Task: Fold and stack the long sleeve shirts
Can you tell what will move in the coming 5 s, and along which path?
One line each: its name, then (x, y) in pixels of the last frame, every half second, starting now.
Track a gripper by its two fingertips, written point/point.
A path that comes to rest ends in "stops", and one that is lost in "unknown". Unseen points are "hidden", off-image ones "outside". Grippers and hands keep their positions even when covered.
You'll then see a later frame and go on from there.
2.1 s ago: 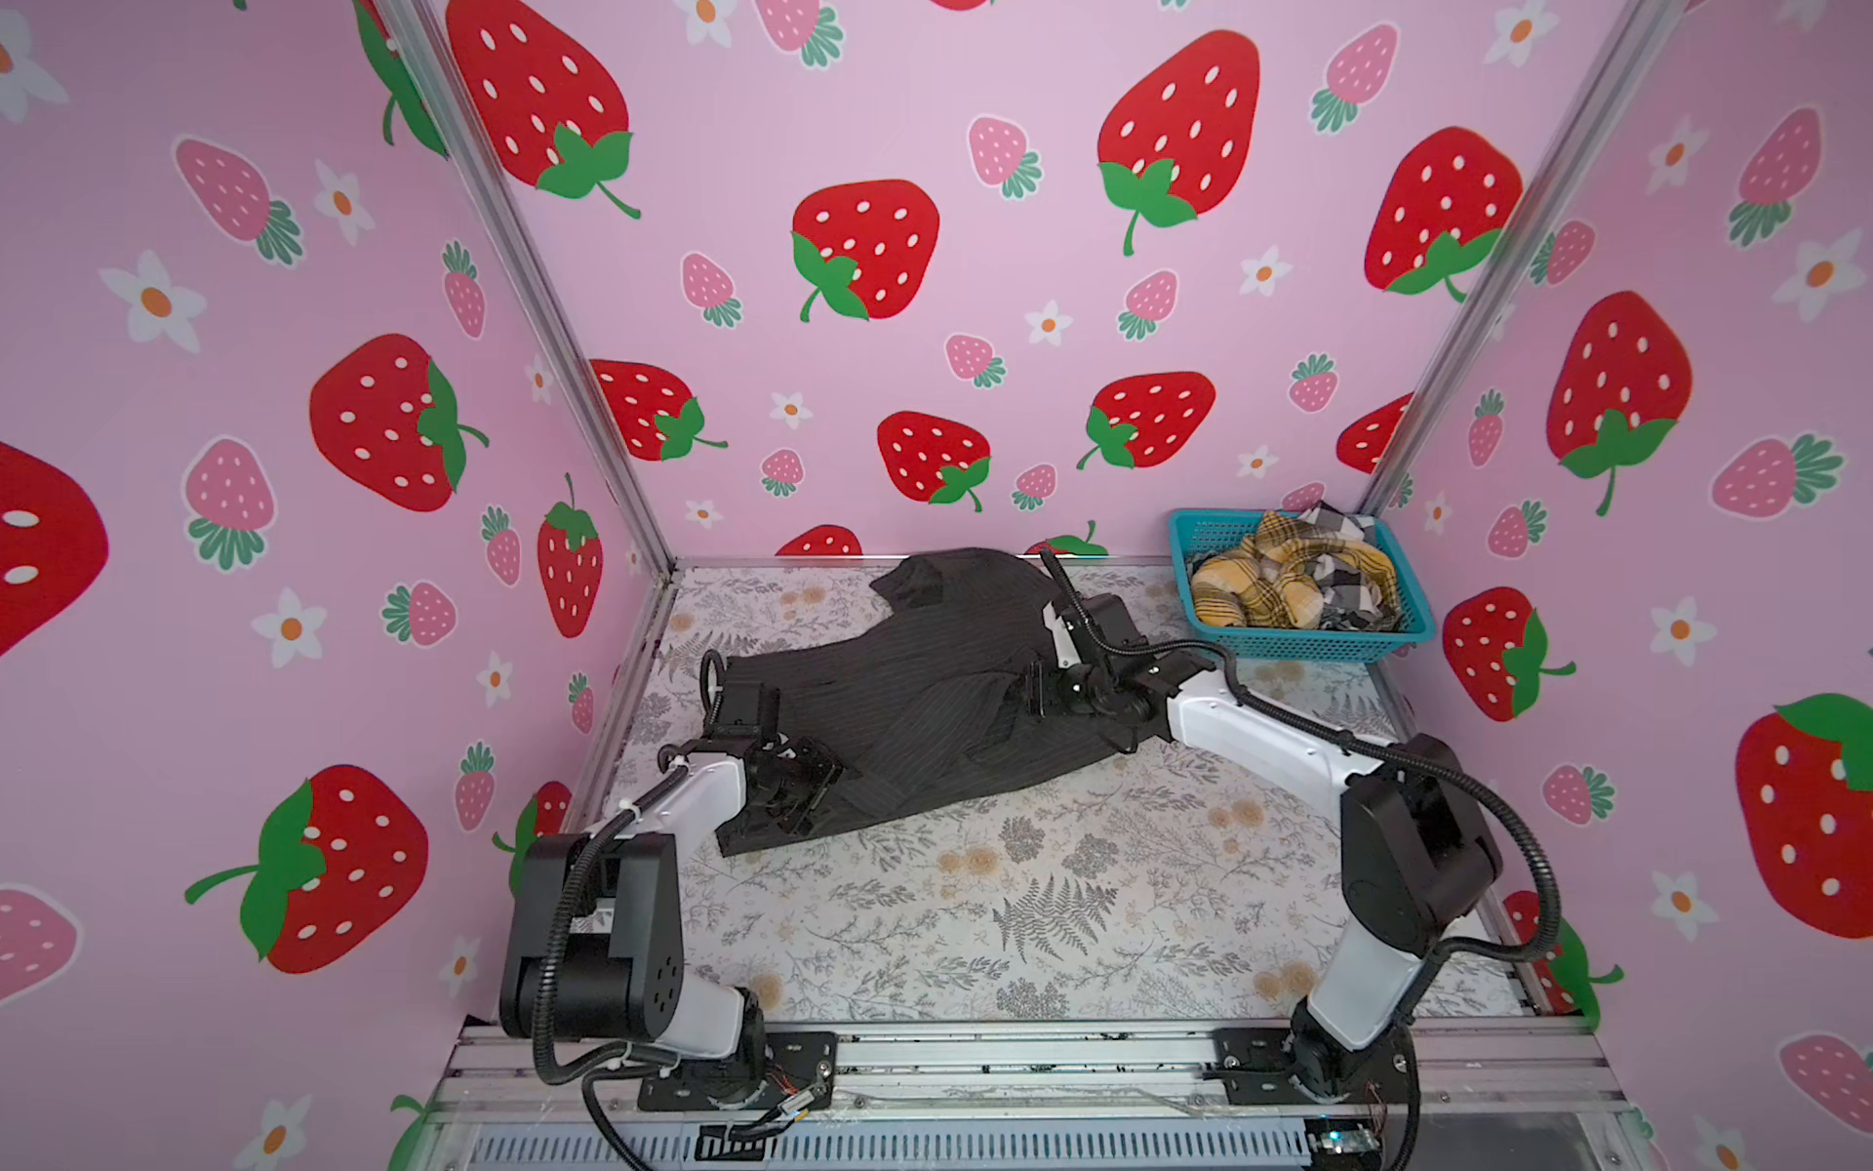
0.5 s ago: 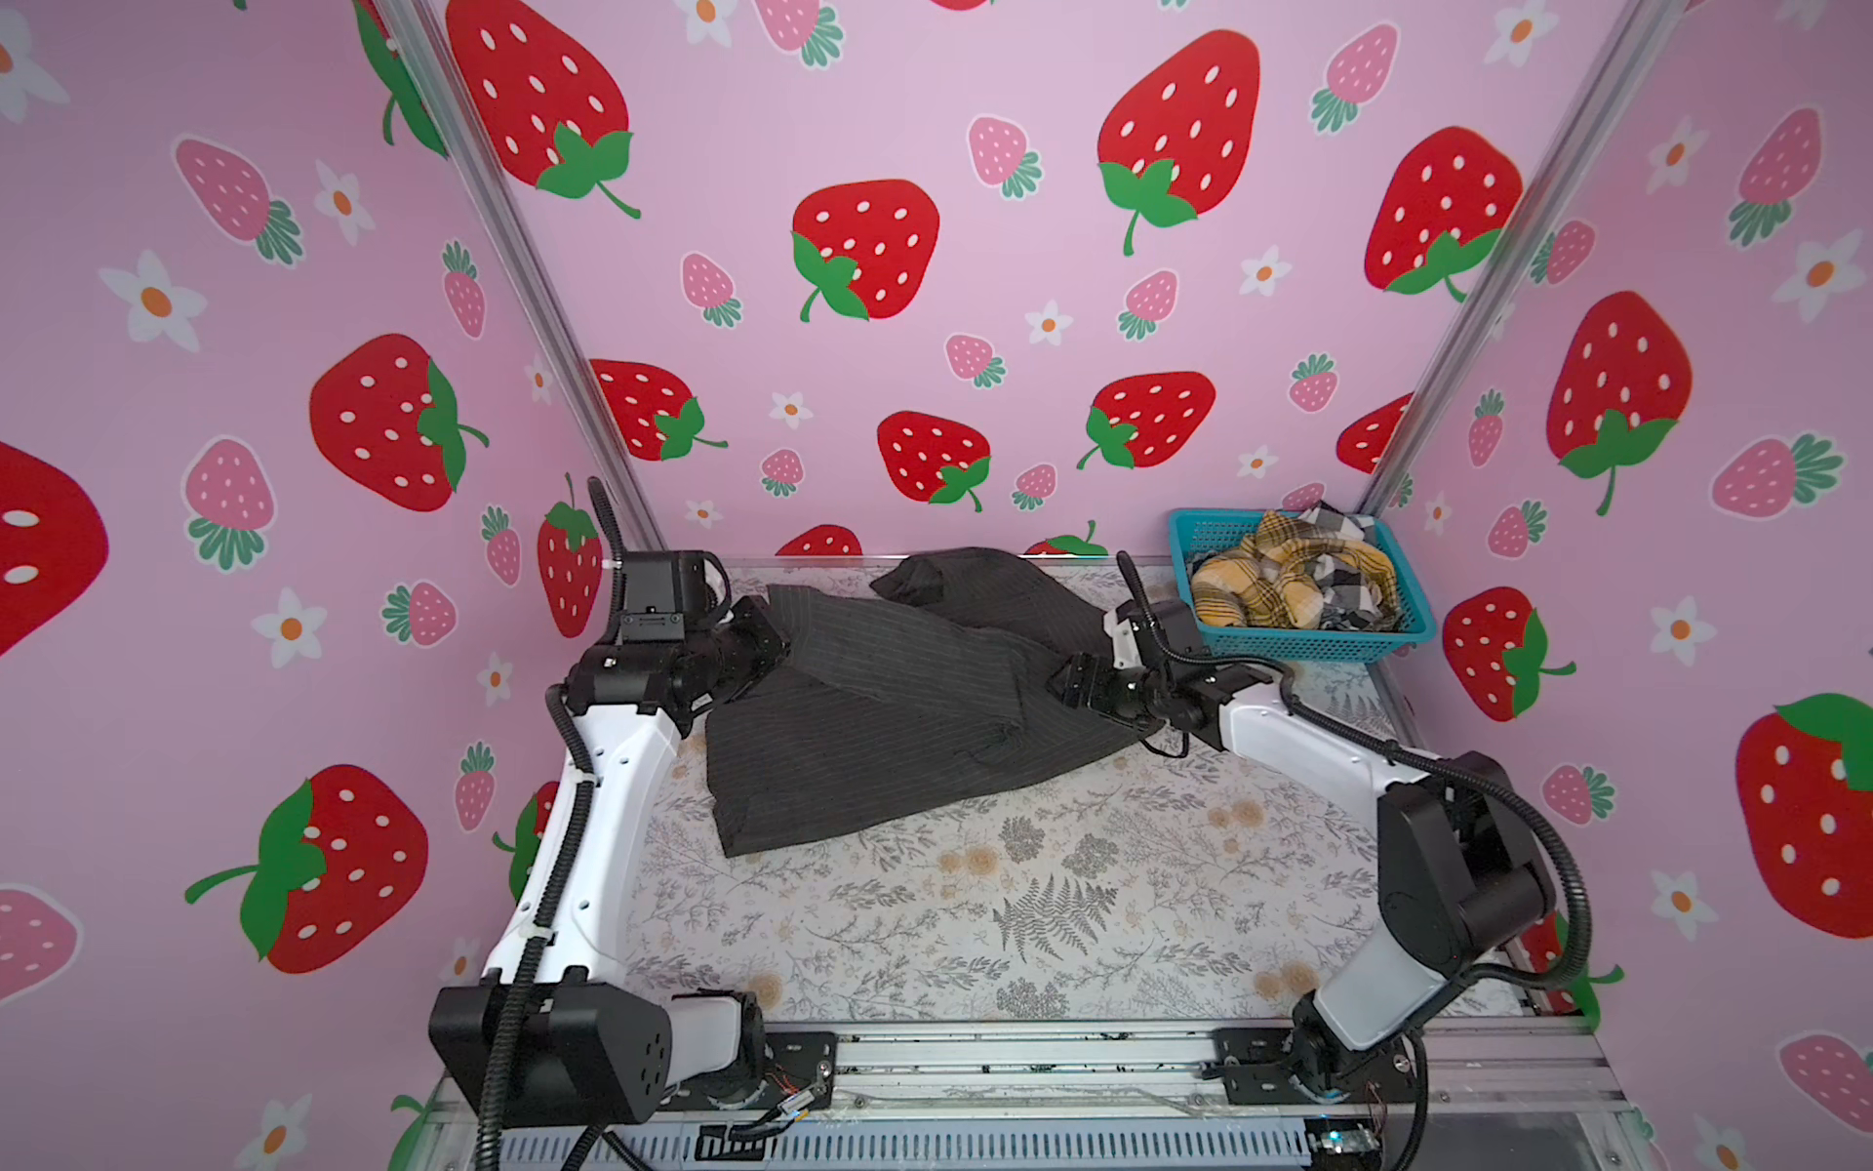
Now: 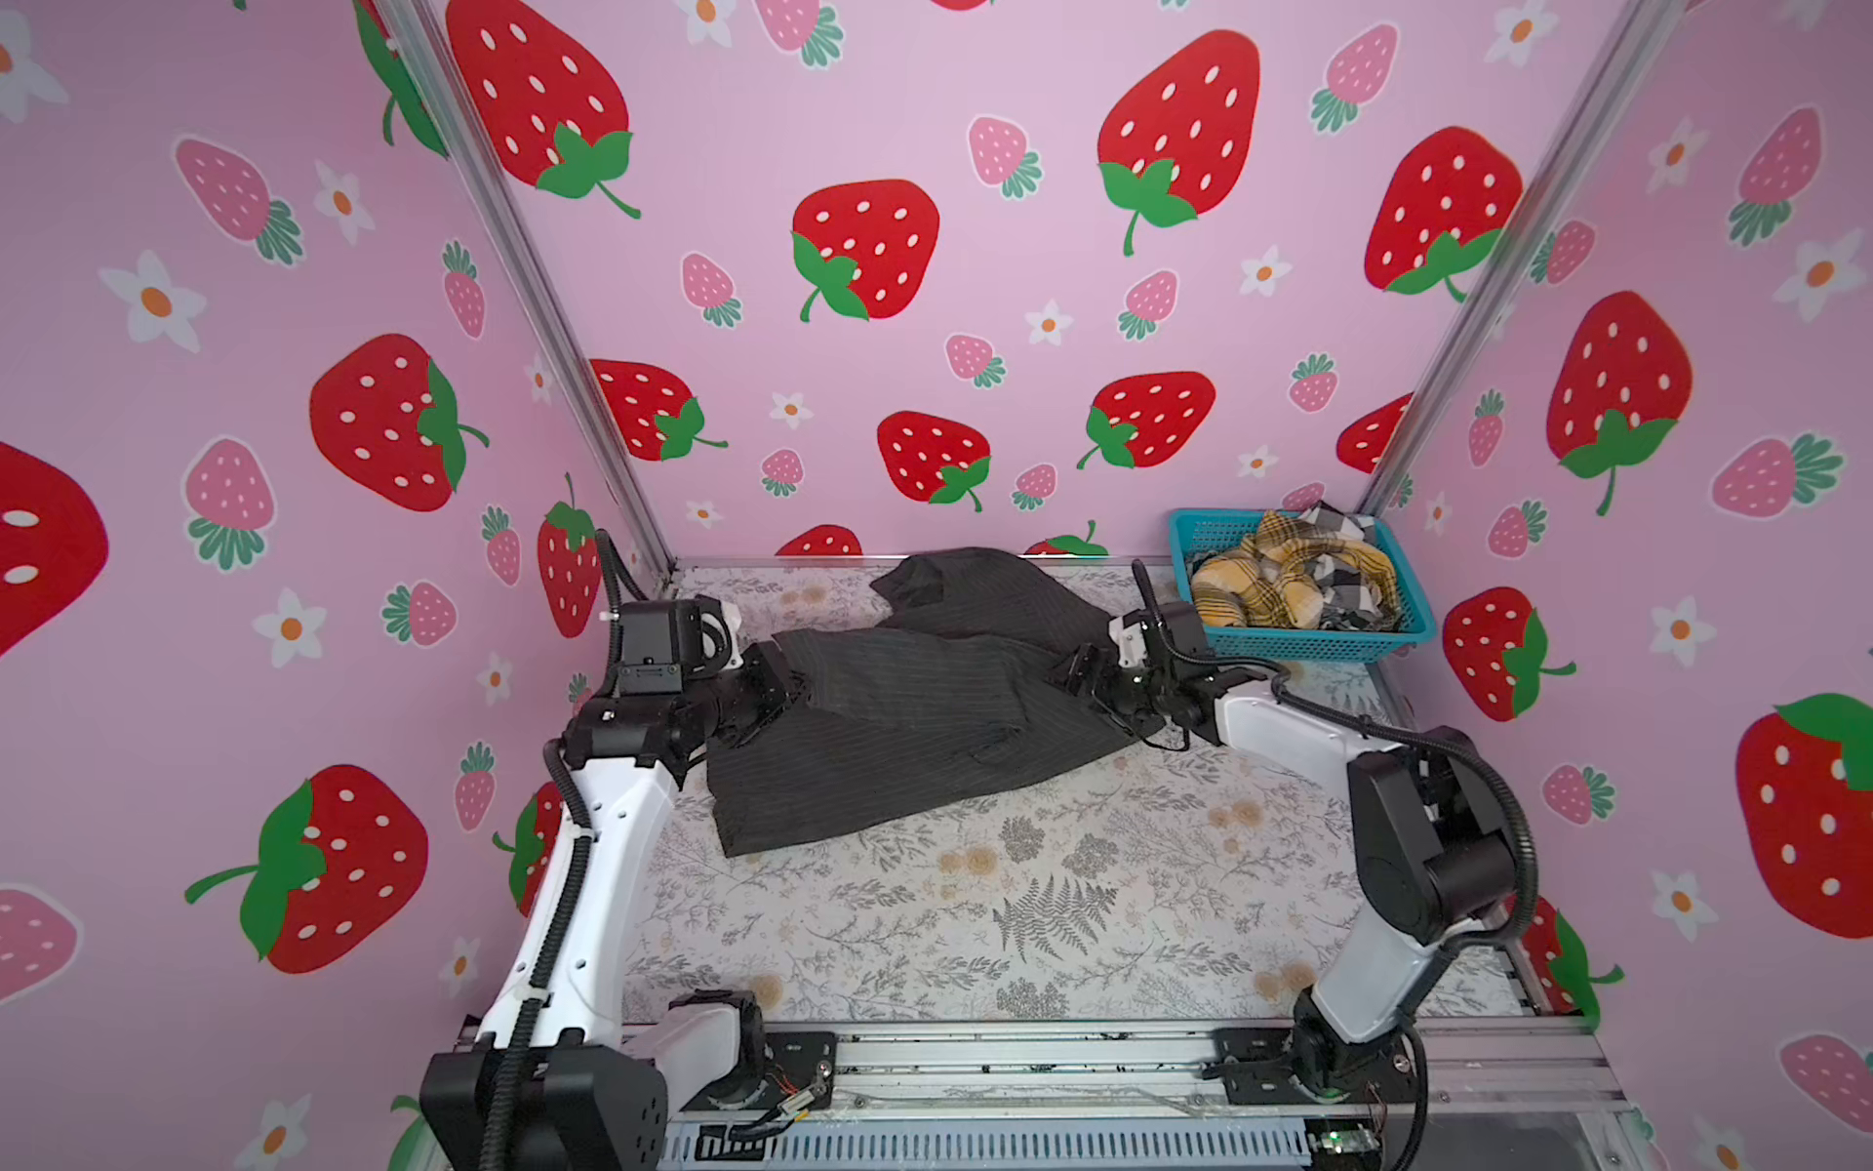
robot's left gripper: (806, 680)/(806, 680) (883, 737)/(883, 737) (875, 704)/(875, 704) (916, 780)/(916, 780) (856, 720)/(881, 719) (929, 833)/(954, 777) (924, 839)/(923, 786) (939, 807)/(938, 787) (863, 694)/(864, 693) (814, 735)/(814, 735) (780, 792)/(781, 791)
robot's right gripper: (1044, 675)/(1077, 707) (932, 687)/(974, 688) (1007, 677)/(1047, 695) (990, 738)/(1030, 755) (943, 746)/(981, 761) (945, 738)/(989, 755) (1001, 729)/(1040, 748) (1013, 738)/(1052, 757) (1049, 696)/(1086, 727) (1040, 684)/(1065, 725) (1054, 669)/(1070, 711)

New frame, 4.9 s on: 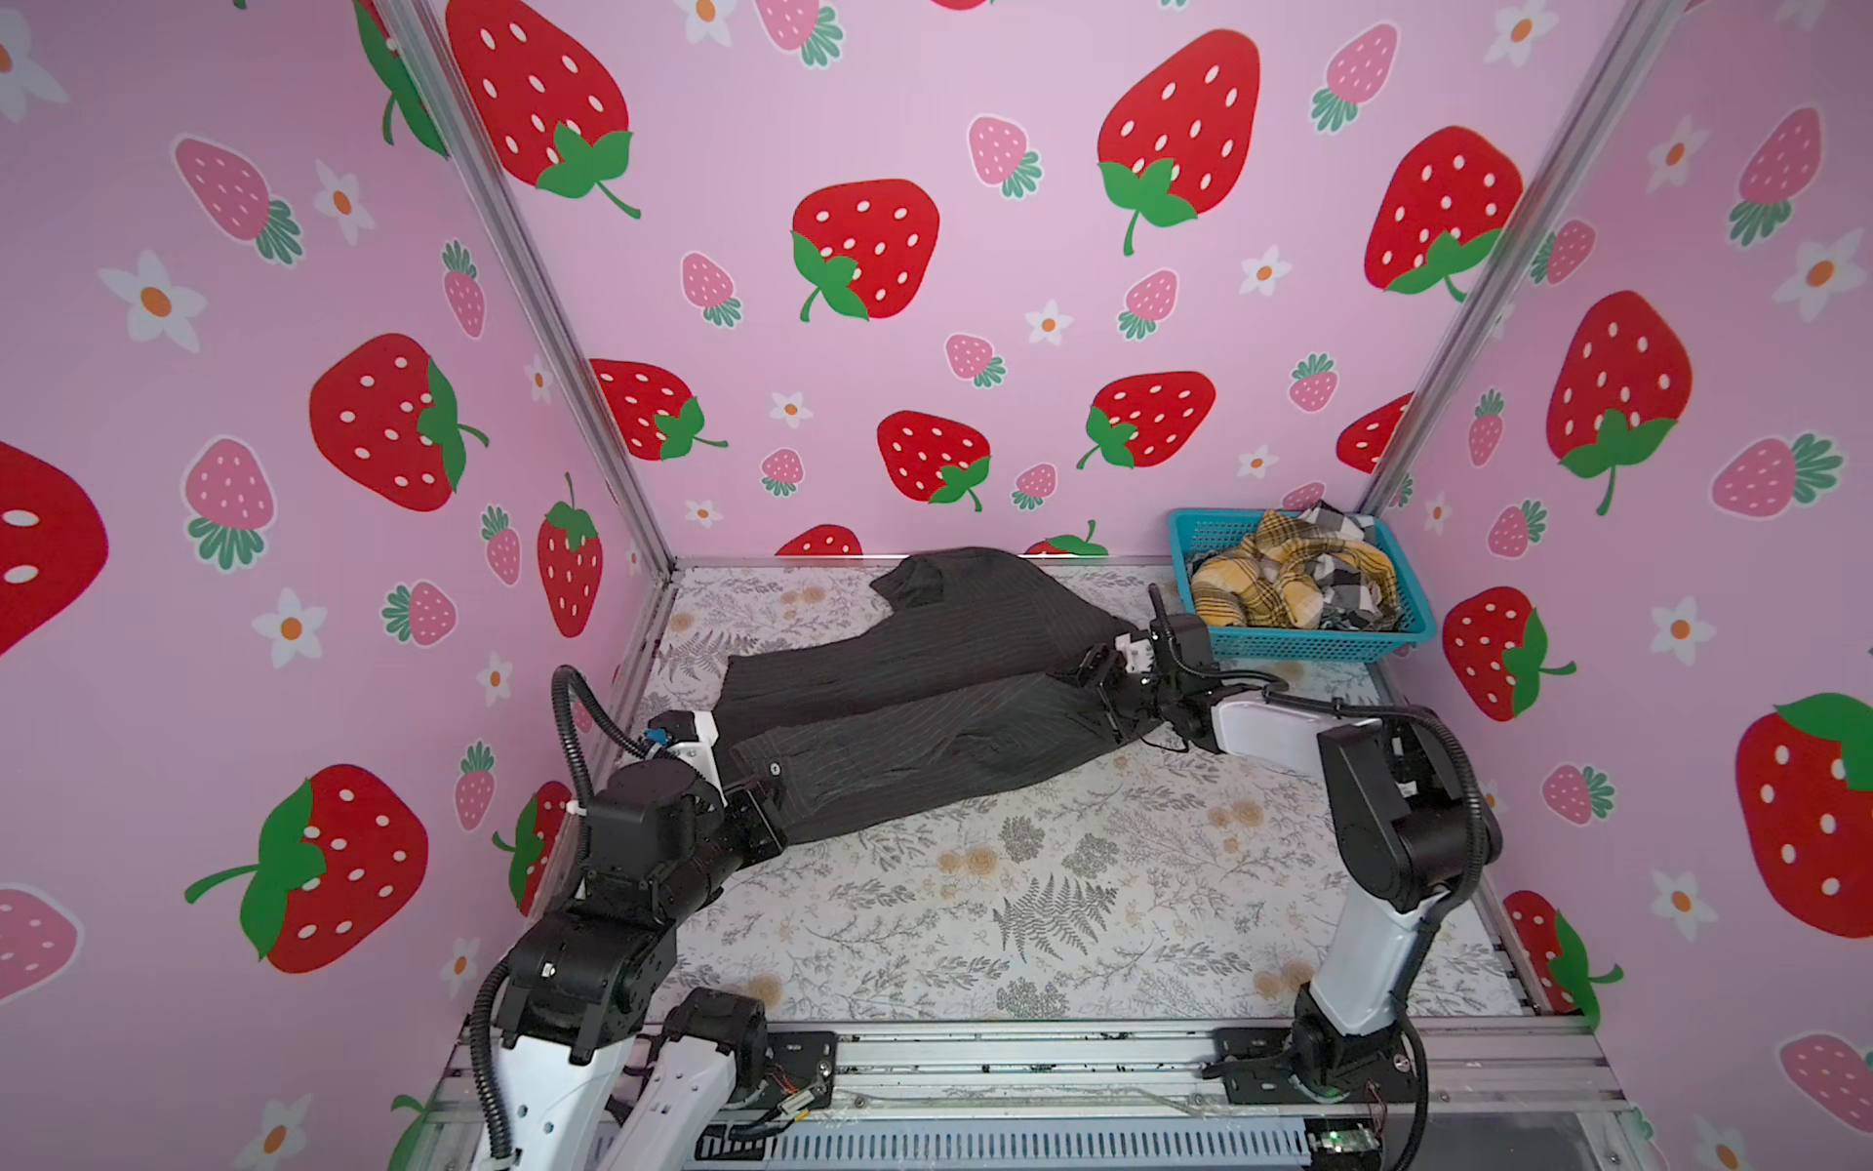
dark grey long sleeve shirt: (931, 697) (931, 697) (931, 697) (931, 697) (931, 697) (931, 697) (931, 697) (947, 730) (970, 766) stops
robot's left gripper: (779, 782)/(779, 782) (769, 802)/(770, 802) (766, 788)/(767, 788) (739, 768)/(740, 768) (737, 808)/(738, 808) (652, 795)/(691, 742) (804, 769)/(804, 769) (794, 831)/(795, 830) (774, 856)/(774, 856) (760, 682)/(783, 662) (762, 688)/(789, 671)
robot's right gripper: (1051, 670)/(1069, 711) (1061, 676)/(1072, 708) (1079, 691)/(1079, 691) (1077, 718)/(1077, 718) (1069, 742)/(1069, 742) (1066, 719)/(1090, 750) (1076, 646)/(1104, 658) (1076, 761)/(1109, 772) (1105, 832)/(1145, 849) (1087, 627)/(1135, 638) (1105, 626)/(1149, 636)

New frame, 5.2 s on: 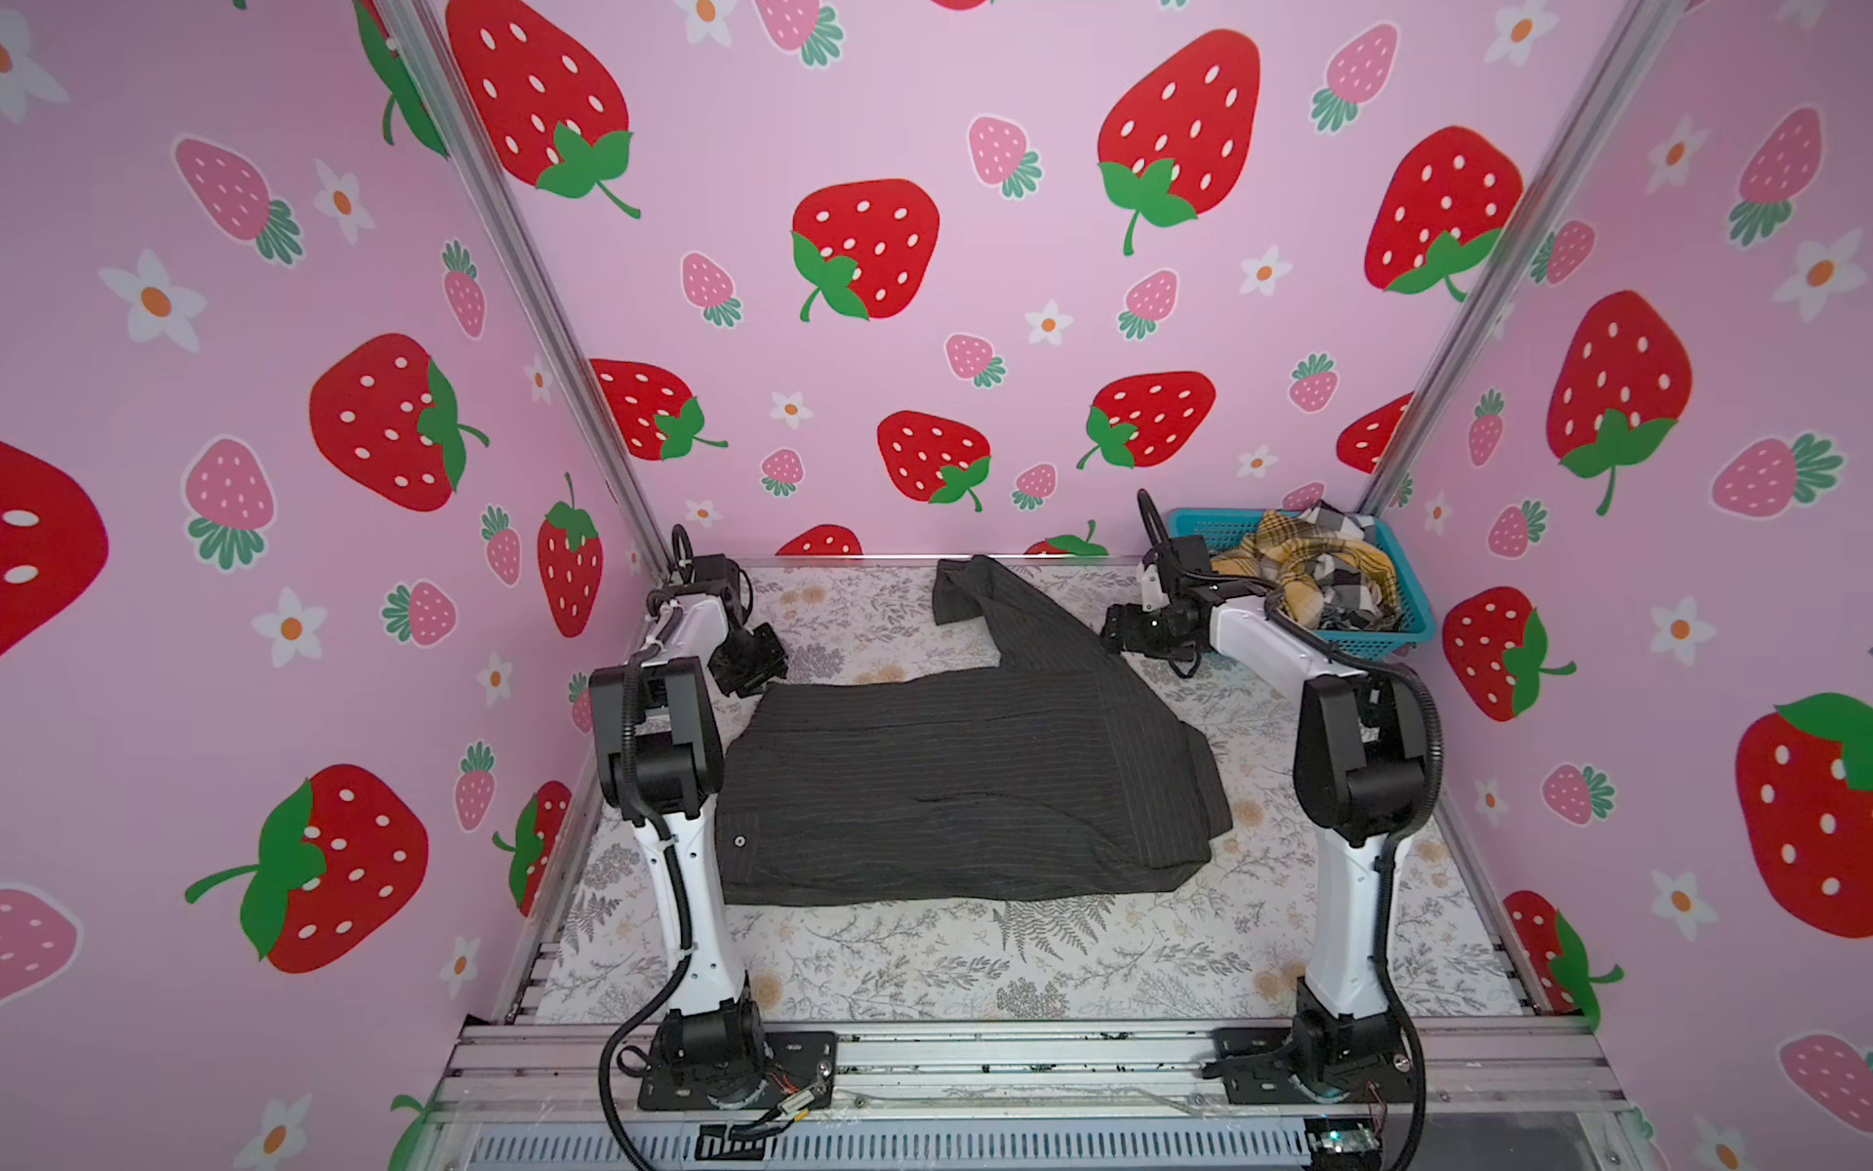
robot's left gripper: (766, 688)/(785, 676) (780, 684)/(781, 684) (774, 663)/(774, 662) (765, 667)/(765, 667) (751, 694)/(752, 694) (752, 762)/(760, 754) (720, 745)/(735, 730) (774, 763)/(774, 762) (761, 793)/(761, 793) (752, 692)/(752, 692) (782, 689)/(782, 689)
robot's right gripper: (1103, 635)/(1150, 644) (1084, 625)/(1124, 628) (1083, 627)/(1084, 627) (1090, 607)/(1091, 607) (1116, 656)/(1116, 656) (1126, 727)/(1126, 727) (1115, 700)/(1148, 705) (1061, 724)/(1081, 724) (1050, 747)/(1076, 747) (1004, 587)/(1049, 588) (1026, 628)/(1030, 628)

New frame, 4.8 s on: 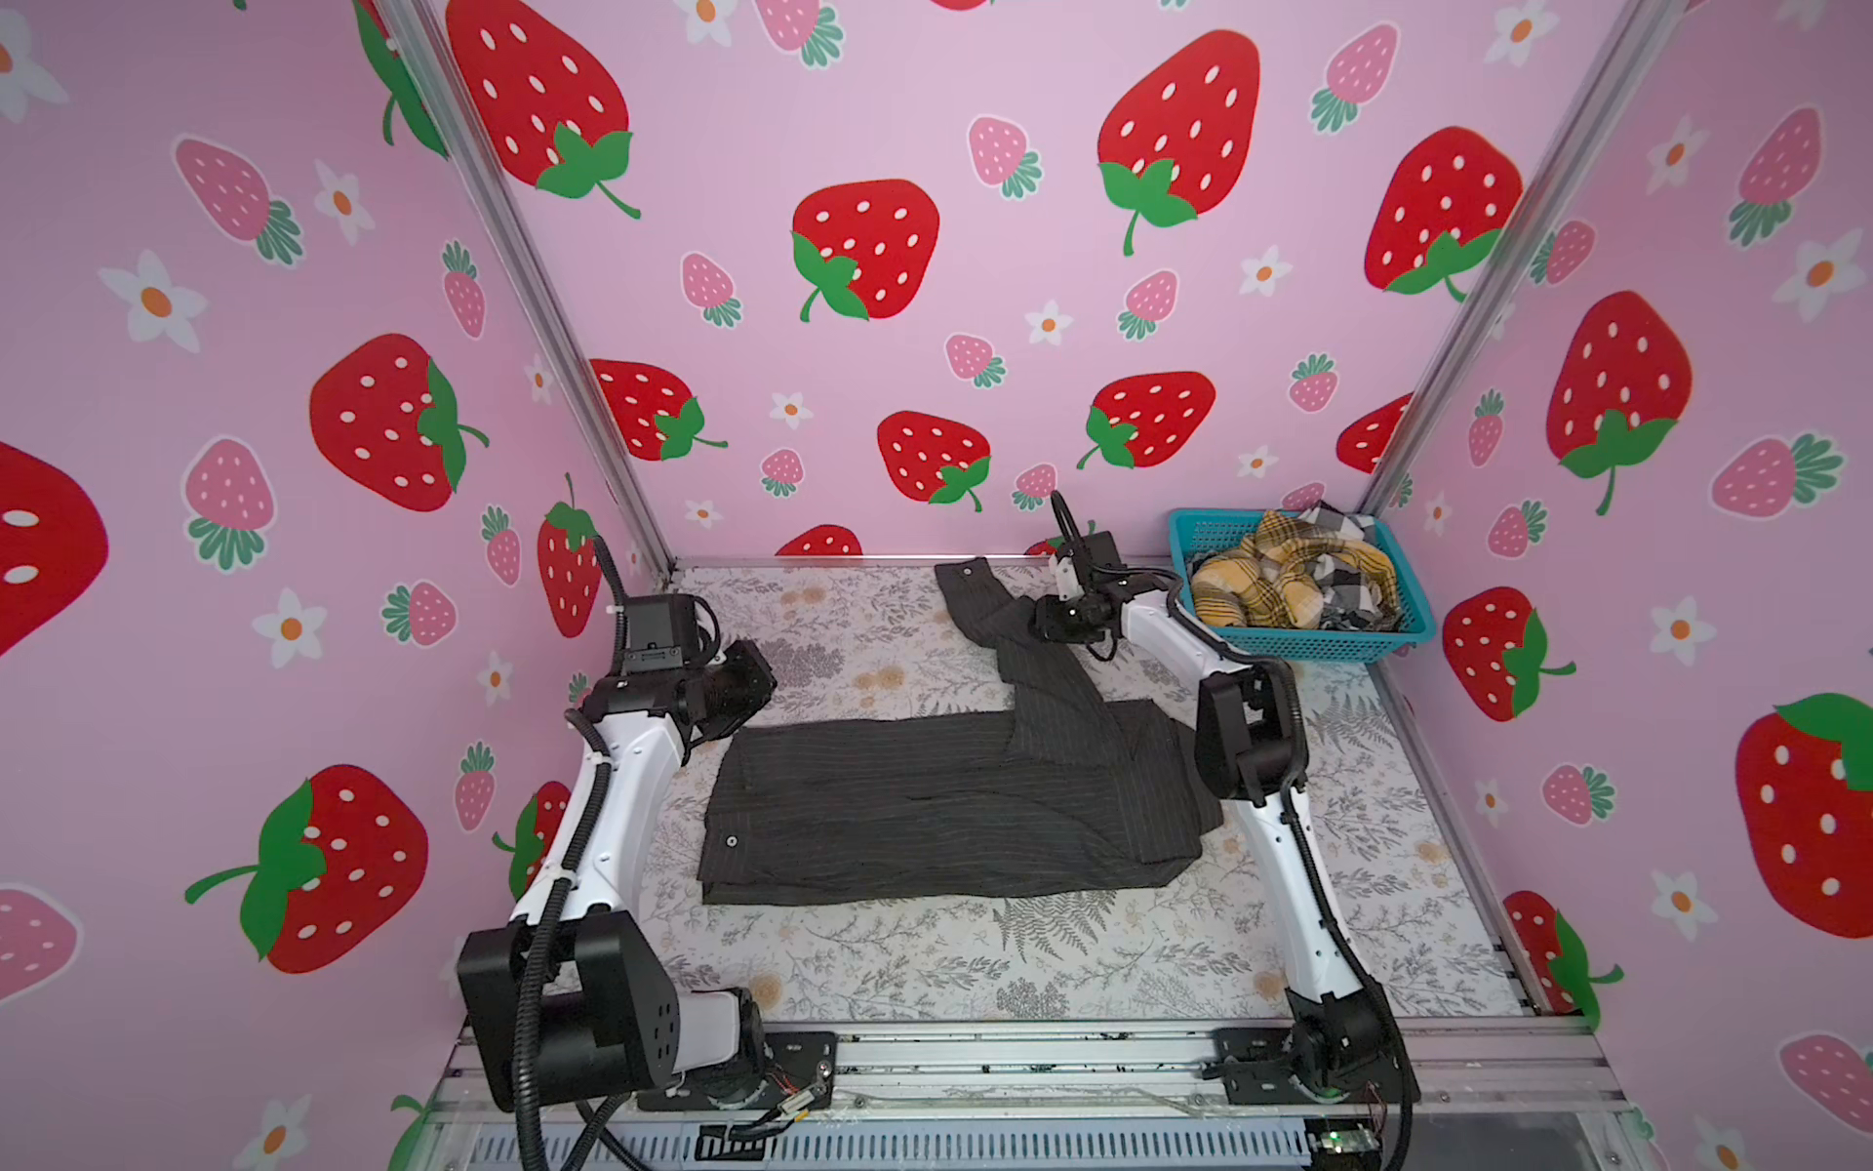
robot's left gripper: (772, 682)/(772, 682) (780, 703)/(787, 696) (784, 728)/(795, 716) (856, 727)/(878, 714) (873, 724)/(897, 711) (887, 719)/(909, 705) (874, 712)/(878, 709) (868, 727)/(869, 727) (848, 732)/(860, 720) (834, 734)/(848, 720) (806, 805)/(829, 774)
robot's right gripper: (1026, 625)/(1049, 629) (990, 645)/(991, 645) (940, 816)/(983, 793) (999, 712)/(1028, 721) (991, 696)/(991, 696) (981, 695)/(1005, 699) (988, 693)/(988, 693) (981, 694)/(1009, 699) (978, 709)/(1003, 714) (977, 697)/(978, 697) (839, 806)/(873, 785)

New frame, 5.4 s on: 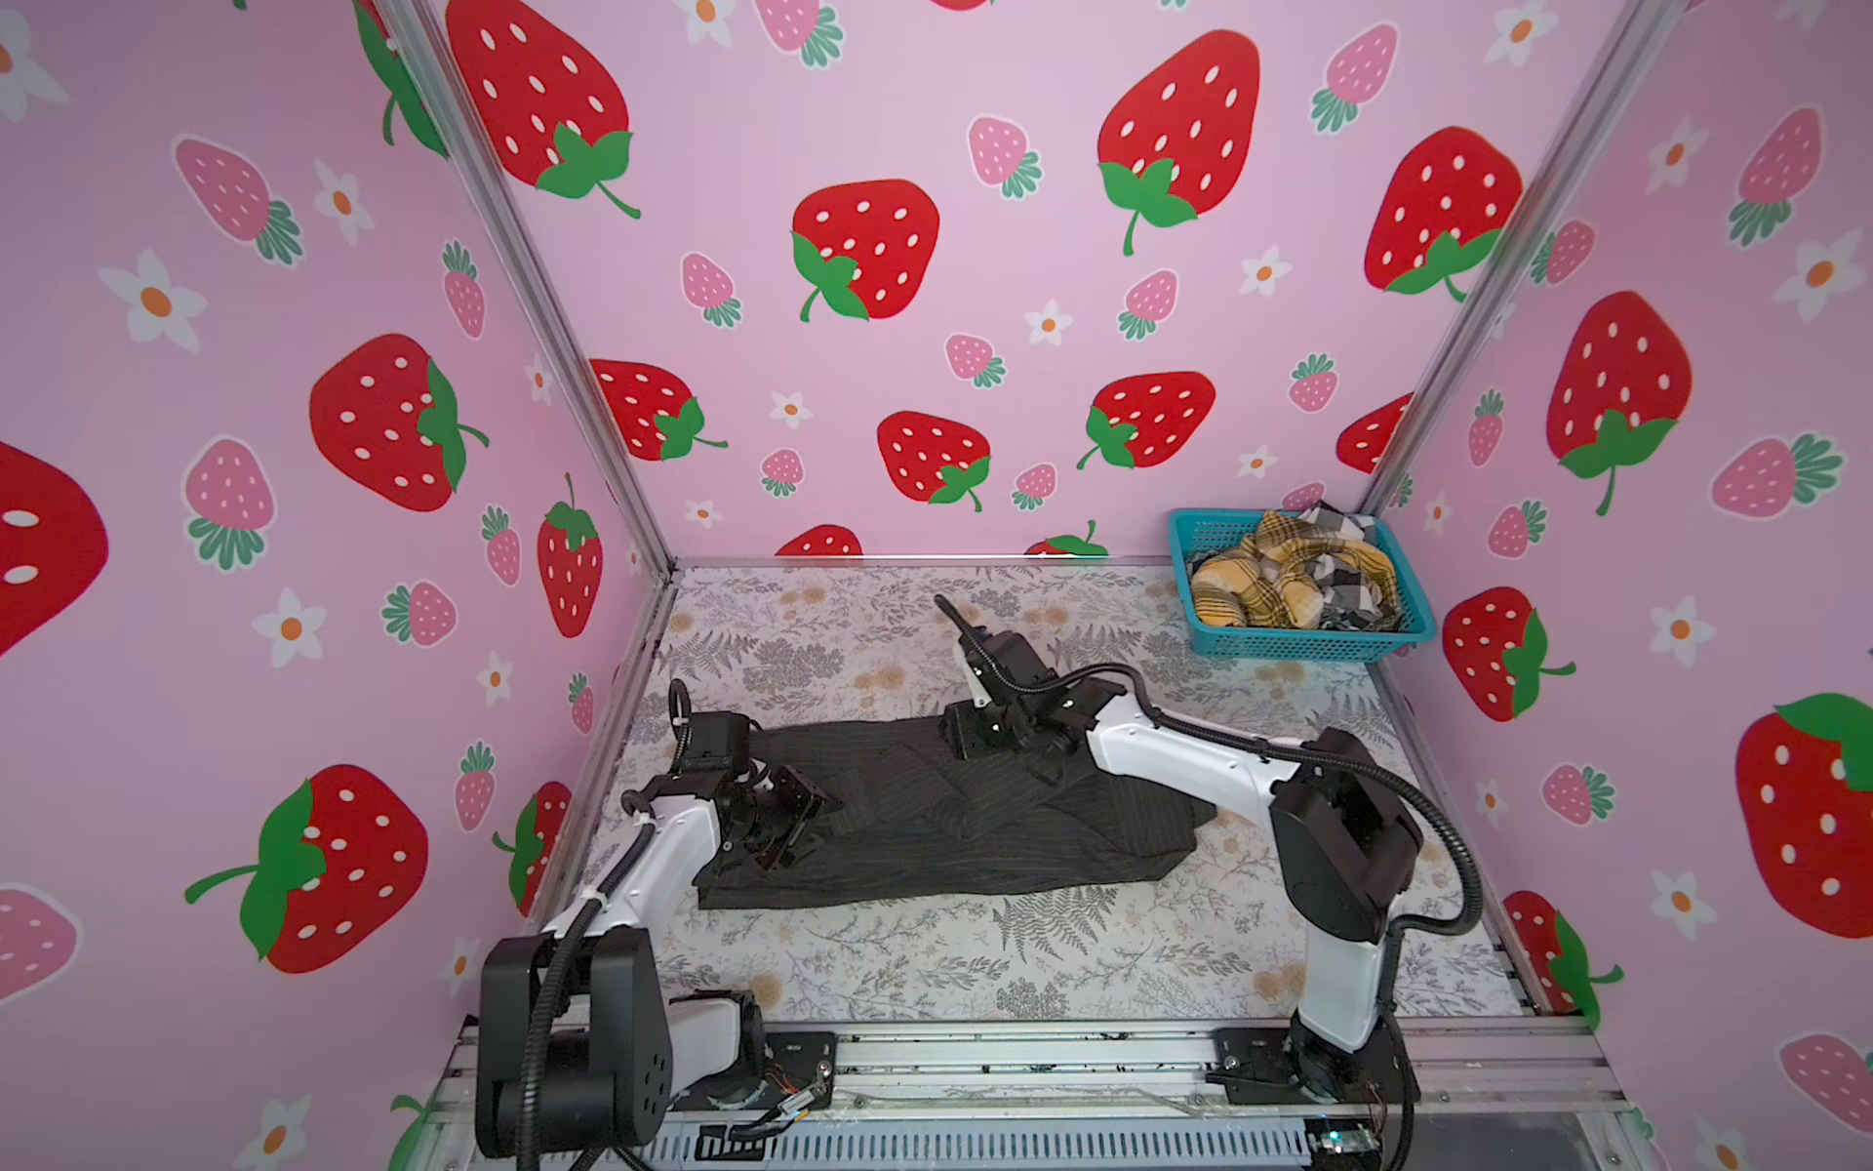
robot's left gripper: (822, 838)/(841, 805) (836, 840)/(849, 817) (841, 795)/(841, 794) (811, 734)/(811, 734) (787, 732)/(787, 731) (779, 682)/(779, 682) (738, 760)/(738, 760) (733, 773)/(734, 773) (718, 703)/(718, 703) (725, 780)/(725, 779) (728, 773)/(728, 773)
robot's right gripper: (938, 730)/(969, 726) (1009, 751)/(1037, 754) (1017, 739)/(1044, 743) (1054, 723)/(1098, 739) (1080, 738)/(1108, 766) (1092, 746)/(1092, 746) (1089, 752)/(1089, 752) (1082, 751)/(1082, 751) (1074, 735)/(1074, 735) (1069, 750)/(1082, 772) (1087, 715)/(1109, 732)

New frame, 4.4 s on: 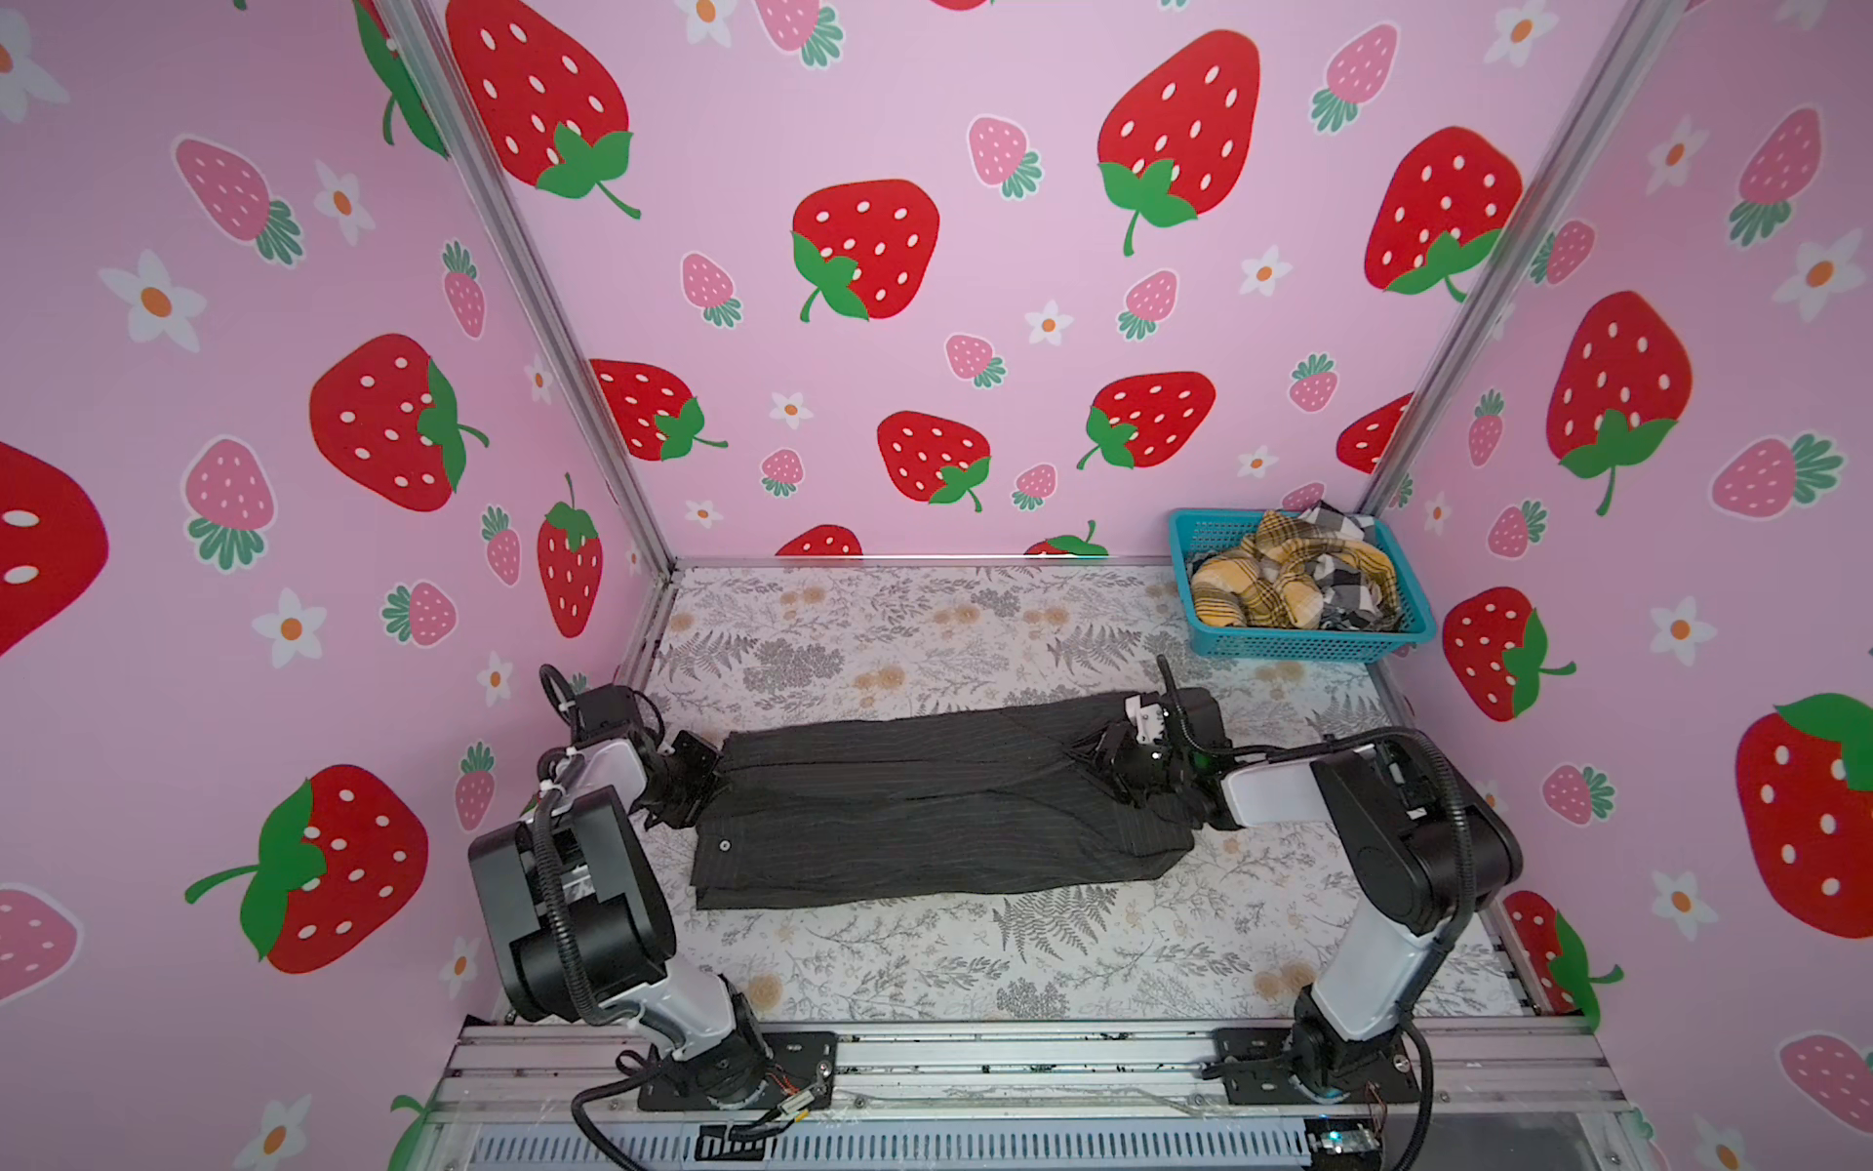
robot's left gripper: (725, 780)/(726, 780) (727, 774)/(727, 774) (734, 771)/(734, 771) (730, 749)/(731, 749) (710, 668)/(710, 668) (737, 772)/(737, 772) (727, 756)/(727, 755) (728, 810)/(745, 782) (775, 731)/(776, 731) (798, 779)/(798, 779) (789, 782)/(789, 782)
robot's right gripper: (1067, 748)/(1078, 768) (1086, 732)/(1107, 751) (1093, 728)/(1115, 742) (1093, 746)/(1093, 747) (1093, 726)/(1093, 726) (1095, 742)/(1095, 742) (1113, 727)/(1113, 727) (1097, 739)/(1122, 762) (1083, 762)/(1100, 765) (1102, 853)/(1143, 851) (1113, 845)/(1125, 841)

